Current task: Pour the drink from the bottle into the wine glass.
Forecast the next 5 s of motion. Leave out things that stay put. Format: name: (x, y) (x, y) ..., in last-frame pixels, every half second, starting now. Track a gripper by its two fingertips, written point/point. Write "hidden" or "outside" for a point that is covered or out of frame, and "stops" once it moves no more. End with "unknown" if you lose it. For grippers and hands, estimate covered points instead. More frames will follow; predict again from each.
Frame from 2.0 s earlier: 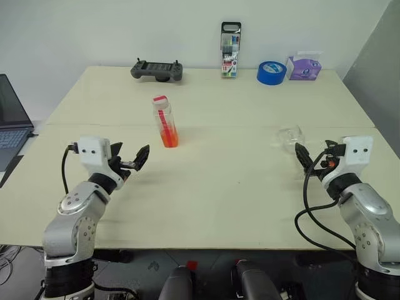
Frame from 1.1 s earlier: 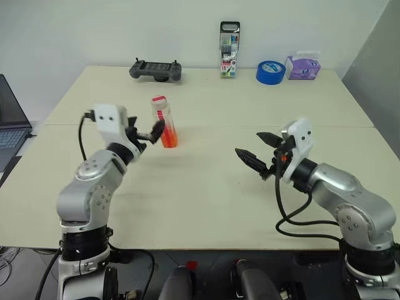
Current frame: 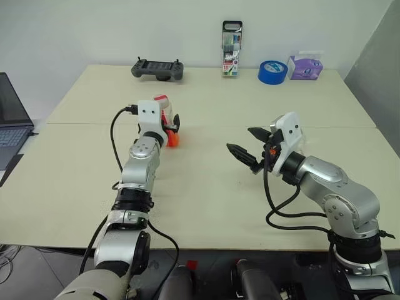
clear bottle with orange drink: (166, 122) (166, 122) (166, 122) (156, 123) (139, 123) (189, 133) (204, 143) (218, 153) (225, 155) (234, 156) (229, 153)
clear bottle cap with red stripe: (161, 101) (161, 101) (161, 101) (150, 100) (131, 98) (186, 109) (202, 118) (217, 128) (225, 130) (236, 133) (229, 128)
left gripper: (152, 114)/(177, 114) (154, 103)/(180, 103) (153, 105)/(179, 105) (144, 105)/(167, 106) (128, 103)/(148, 107) (181, 112)/(200, 124) (199, 121)/(215, 135) (217, 129)/(230, 146) (224, 130)/(238, 149) (233, 133)/(248, 152) (227, 128)/(242, 146)
right gripper: (226, 144)/(248, 129) (227, 143)/(248, 129) (227, 143)/(248, 129) (228, 138)/(250, 123) (230, 128)/(254, 111) (209, 115)/(228, 94) (206, 122)/(223, 104) (202, 129)/(217, 114) (212, 135)/(220, 119) (224, 142)/(229, 121) (214, 122)/(234, 106)

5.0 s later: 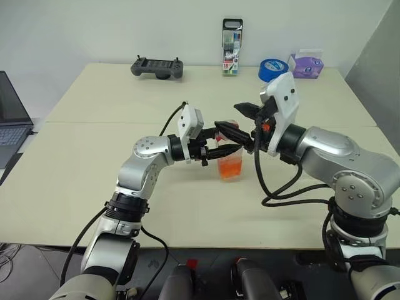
clear bottle with orange drink: (229, 153) (231, 150) (233, 151) (240, 160) (242, 161) (239, 157) (237, 152) (237, 152) (241, 148) stops
clear bottle cap with red stripe: (229, 128) (231, 126) (235, 128) (245, 137) (247, 138) (243, 133) (241, 129) (241, 129) (246, 125) stops
left gripper: (227, 128)/(242, 146) (228, 126)/(242, 144) (232, 128)/(245, 146) (243, 137)/(255, 158) (244, 137)/(256, 158) (239, 133)/(252, 153) (236, 130)/(249, 148) (237, 130)/(250, 148) (239, 126)/(253, 144) stops
right gripper: (214, 122)/(234, 106) (216, 123)/(241, 116) (221, 127)/(238, 119) (233, 143)/(238, 127) (236, 144)/(239, 127) (230, 133)/(247, 117) (222, 125)/(251, 111) (227, 131)/(248, 121) (230, 131)/(248, 117) (230, 133)/(247, 116) (230, 136)/(246, 116)

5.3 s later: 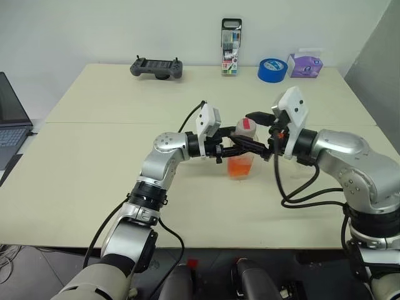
clear bottle with orange drink: (242, 151) (244, 150) (246, 150) (242, 150) (240, 149) (240, 148) (241, 147) (240, 141) (236, 145) (235, 138) (214, 117)
clear bottle cap with red stripe: (246, 126) (249, 126) (251, 126) (247, 127) (244, 126) (244, 125) (245, 123) (249, 116) (249, 112) (306, 151) (337, 181)
left gripper: (241, 128)/(254, 147) (244, 128)/(257, 147) (246, 129)/(259, 148) (242, 128)/(255, 147) (239, 127)/(253, 145) (239, 126)/(252, 145) (240, 125)/(253, 143) (241, 118)/(255, 138) (240, 122)/(254, 141) (235, 115)/(251, 132) (208, 95)/(228, 106)
right gripper: (229, 137)/(246, 116) (230, 121)/(257, 111) (231, 122)/(258, 112) (234, 133)/(259, 121) (234, 133)/(259, 121) (227, 127)/(254, 116) (229, 123)/(252, 114) (235, 116)/(256, 109) (235, 113)/(255, 104) (294, 152)/(312, 144) (323, 174)/(350, 173)

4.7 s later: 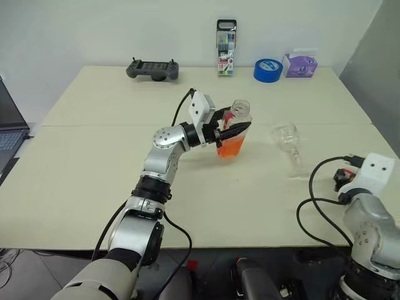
clear bottle with orange drink: (235, 130) (199, 109) (157, 100) (133, 112) (138, 122) (132, 126) (129, 126) (132, 126) stops
clear bottle cap with red stripe: (344, 178) (333, 183) (330, 184) hidden hidden hidden hidden hidden hidden hidden (330, 184)
clear wine glass: (291, 150) (291, 150) (282, 150) (281, 149) (277, 148) stops
left gripper: (232, 107)/(251, 123) (193, 88)/(213, 95) (146, 81)/(167, 83) (118, 92)/(139, 92) (123, 104)/(144, 105) (116, 109)/(137, 109) (119, 127)/(143, 128) (123, 127)/(147, 128) (129, 124)/(150, 131) (136, 119)/(153, 135) (166, 130)/(178, 153)
right gripper: (334, 178)/(352, 171) (315, 172)/(348, 174) (314, 118)/(347, 114) (187, 146)/(209, 127) (184, 147)/(206, 129) (194, 146)/(216, 129) (196, 147)/(217, 129) (197, 144)/(218, 128) (218, 145)/(240, 132) (244, 145)/(267, 137) (266, 148)/(286, 142)

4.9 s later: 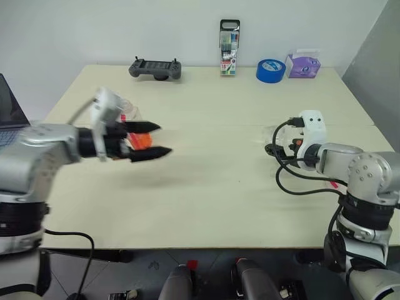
clear wine glass: (277, 148) (278, 147) (262, 132) (223, 105) (212, 111) (216, 124) (218, 130) (218, 134) (218, 136) stops
left gripper: (161, 127)/(173, 150) (187, 142)/(198, 165) (189, 149)/(200, 170) (169, 150)/(180, 171) (152, 150)/(165, 171) (152, 148)/(165, 168) (155, 146)/(167, 167) (155, 145)/(167, 166) (151, 144)/(165, 163) (106, 142)/(132, 153) (105, 126)/(133, 134)
right gripper: (265, 148)/(287, 142) (270, 151)/(282, 144) (260, 139)/(266, 135) (221, 123)/(227, 120) (210, 130)/(216, 126) (212, 140)/(218, 137) (213, 149)/(222, 144) (210, 157)/(225, 149) (209, 166)/(227, 154) (255, 137)/(275, 121) (244, 106)/(260, 84)

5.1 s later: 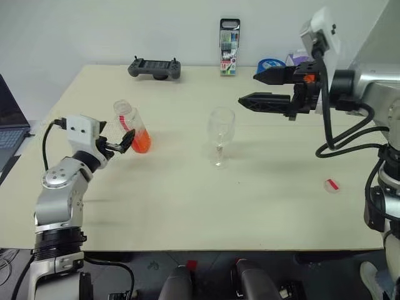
clear bottle with orange drink: (132, 126) (132, 126) (133, 126) (143, 115) (177, 75) (190, 83) (200, 89) (202, 84) stops
left gripper: (107, 122)/(135, 129) (116, 116)/(144, 122) (122, 110)/(148, 115) (133, 100)/(154, 104) (175, 66)/(193, 69) (195, 85)/(207, 76) (211, 99)/(217, 80) (212, 94)/(221, 77) stops
right gripper: (238, 101)/(253, 77) (229, 108)/(244, 82) (225, 112)/(240, 85) (230, 121)/(246, 94) (243, 143)/(264, 123) (237, 139)/(261, 120) (230, 138)/(256, 121) (232, 144)/(258, 126) (254, 157)/(281, 139) (257, 152)/(286, 136) (253, 148)/(282, 129)

